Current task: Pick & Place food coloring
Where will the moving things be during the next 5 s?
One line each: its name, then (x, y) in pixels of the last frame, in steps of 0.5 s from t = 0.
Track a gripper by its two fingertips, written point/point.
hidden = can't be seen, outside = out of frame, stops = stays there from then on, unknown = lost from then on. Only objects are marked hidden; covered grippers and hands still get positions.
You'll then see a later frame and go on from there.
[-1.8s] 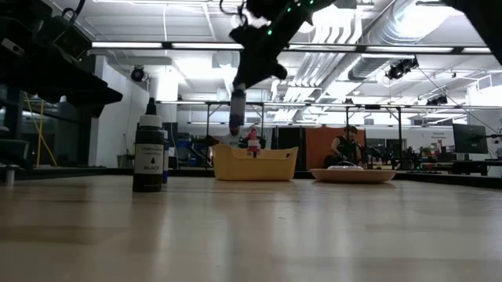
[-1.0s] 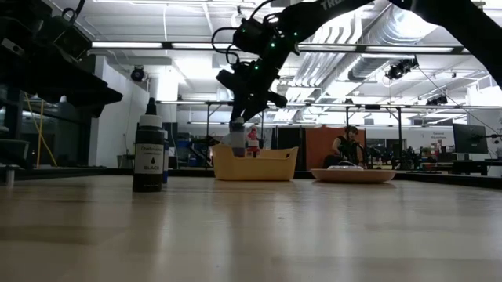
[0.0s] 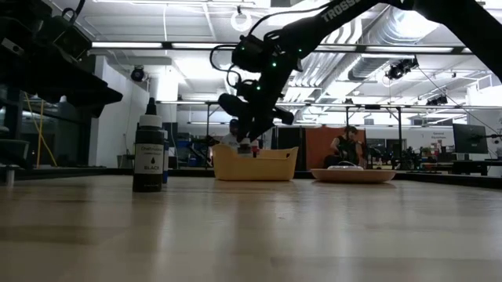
robot's right gripper: (239, 142)/(247, 142) (244, 144)/(252, 144) (247, 145)/(255, 145) (247, 146)/(258, 146) (250, 133)/(260, 133) (219, 69)/(226, 76) (224, 28)/(223, 41) (230, 54)/(225, 65) (202, 92)/(202, 97) (178, 117)/(184, 122) (159, 122)/(172, 129)

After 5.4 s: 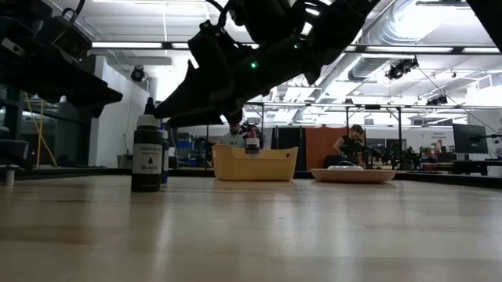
black food coloring bottle: (147, 146) (147, 146) (147, 146) (146, 146) (145, 146) (146, 144) (160, 118) (199, 75) (227, 75) (230, 103) (224, 121)
robot's right gripper: (154, 116)/(167, 124) (146, 114)/(160, 124) (132, 124)/(147, 134) (132, 123)/(146, 133) (132, 121)/(145, 130) (134, 122)/(143, 128) (136, 110)/(144, 115) (182, 52)/(190, 57) (228, 53)/(235, 56) (223, 93)/(231, 95) (223, 109)/(231, 111)

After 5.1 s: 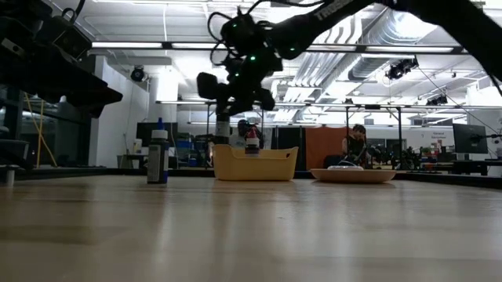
black food coloring bottle: (223, 125) (225, 138) (229, 147) (228, 150) (227, 152) stops
robot's right gripper: (220, 112)/(228, 114) (220, 122)/(228, 124) (225, 134)/(233, 135) (230, 137)/(238, 138) (227, 139)/(238, 140) (219, 132)/(229, 132) (203, 84)/(210, 85) (213, 45)/(214, 51) (182, 50)/(184, 58) (168, 71)/(172, 79) (161, 106)/(167, 111)

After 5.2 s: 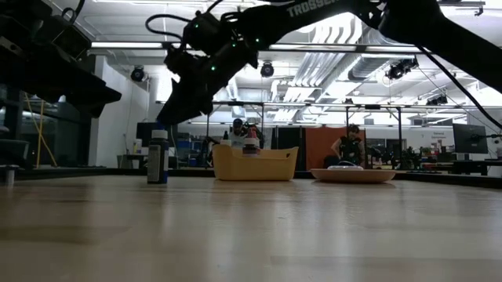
blue food coloring bottle: (158, 152) (158, 152) (158, 152) (158, 152) (158, 152) (158, 152) (158, 152) (161, 151) (163, 129) (185, 107) (219, 96)
robot's right gripper: (159, 119)/(164, 123) (155, 123)/(161, 126) (155, 124)/(162, 127) (155, 127)/(161, 130) (154, 132)/(160, 135) (155, 134)/(162, 136) (157, 135)/(160, 136) (160, 134)/(163, 134) (161, 118)/(164, 119) (178, 77)/(182, 79) (211, 81)/(216, 83)

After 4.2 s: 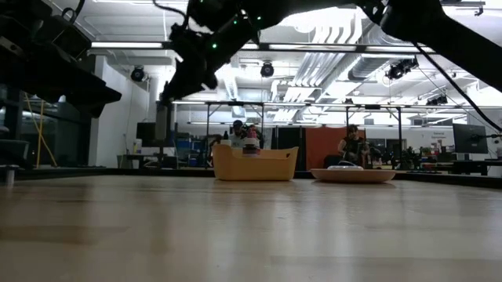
blue food coloring bottle: (164, 114) (198, 103) (222, 107) (227, 132) (231, 147) (233, 152) (234, 153) (234, 153) (233, 153) (230, 153) (228, 154)
robot's right gripper: (164, 100)/(167, 101) (187, 65)/(191, 67) (222, 93)/(227, 94) (221, 115)/(227, 116) (223, 132)/(229, 132) (224, 132)/(229, 132) (226, 134)/(232, 134) (226, 135)/(232, 135) (225, 135)/(233, 135) (226, 135)/(234, 136) (221, 112)/(228, 114)

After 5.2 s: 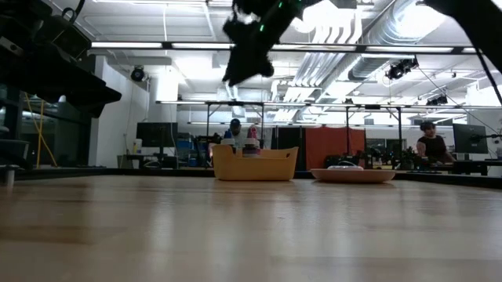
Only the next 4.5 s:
robot's right gripper: (222, 88)/(228, 91) (250, 36)/(250, 37) (281, 25)/(281, 25) (340, 27)/(340, 27) (377, 17)/(377, 17) (384, 29)/(384, 29) (381, 51)/(381, 51) (379, 67)/(379, 67) stops

